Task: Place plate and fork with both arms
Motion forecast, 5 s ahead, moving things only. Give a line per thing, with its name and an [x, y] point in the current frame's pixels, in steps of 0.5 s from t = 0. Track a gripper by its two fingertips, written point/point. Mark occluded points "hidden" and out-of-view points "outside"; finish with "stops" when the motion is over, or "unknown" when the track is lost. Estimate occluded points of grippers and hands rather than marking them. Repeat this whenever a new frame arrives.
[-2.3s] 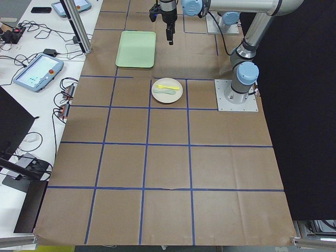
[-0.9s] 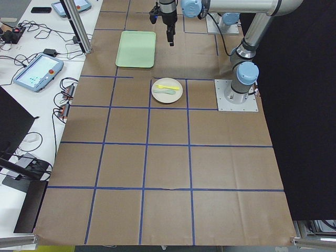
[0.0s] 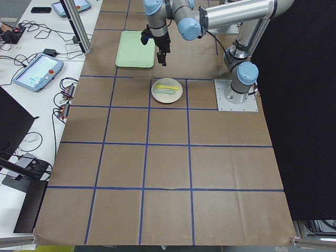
white round plate: [167, 90] [167, 90] [167, 90] [167, 90] [167, 90] [167, 90] [165, 85] [162, 77] [158, 68] hidden hidden
yellow plastic fork: [167, 87] [167, 87] [167, 87] [167, 87] [167, 87] [167, 87] [166, 82] [163, 74] [158, 65] hidden hidden
pale green spoon: [165, 92] [165, 92] [165, 92] [165, 92] [165, 92] [165, 92] [163, 87] [160, 78] [156, 68] hidden hidden
robot's left gripper: [164, 67]/[168, 55] [158, 91]/[163, 79] [158, 103]/[163, 90] [159, 105]/[163, 93] [161, 105]/[164, 97] [162, 102]/[163, 101] [161, 99]/[161, 98] [157, 88]/[157, 88] [147, 73]/[147, 73] [135, 65]/[135, 64] [130, 61]/[130, 60]

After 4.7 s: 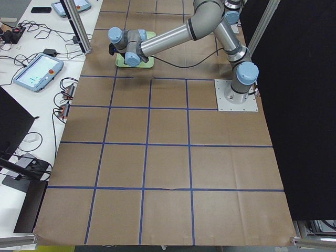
robot's left gripper: [132, 61]/[132, 61] [130, 61]/[130, 60] [130, 61]/[131, 56] [134, 53]/[136, 41] [153, 35]/[155, 23] [179, 35]/[180, 24] [177, 40]/[177, 29] [171, 39]/[172, 29] stops
robot's right gripper: outside outside outside outside outside [152, 1]/outside [140, 13]/[141, 5] [132, 29]/[133, 21] [131, 39]/[132, 31] [132, 44]/[133, 38] [134, 47]/[134, 43]

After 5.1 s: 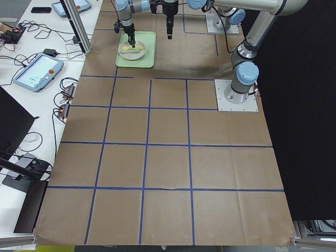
yellow plastic fork: [132, 48] [132, 48] [132, 48] [132, 48] [132, 48] [131, 44] [131, 37] [133, 34] [136, 32] [136, 35] [136, 37]
robot's right gripper: [134, 47]/[134, 44] [135, 49]/[135, 45] [135, 50]/[135, 46] [135, 50]/[135, 47] [135, 49]/[135, 47] [133, 46]/[133, 44] [135, 38]/[135, 37] [138, 31]/[138, 29] [139, 35]/[139, 33] [139, 38]/[139, 36] [138, 37]/[139, 33]

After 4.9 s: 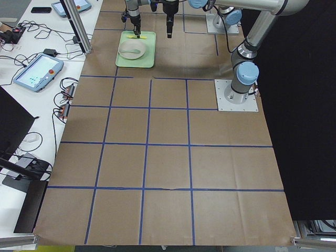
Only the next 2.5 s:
robot's right gripper: [139, 37]/[139, 35] [140, 29]/[141, 22] [150, 9]/[151, 2] outside outside outside

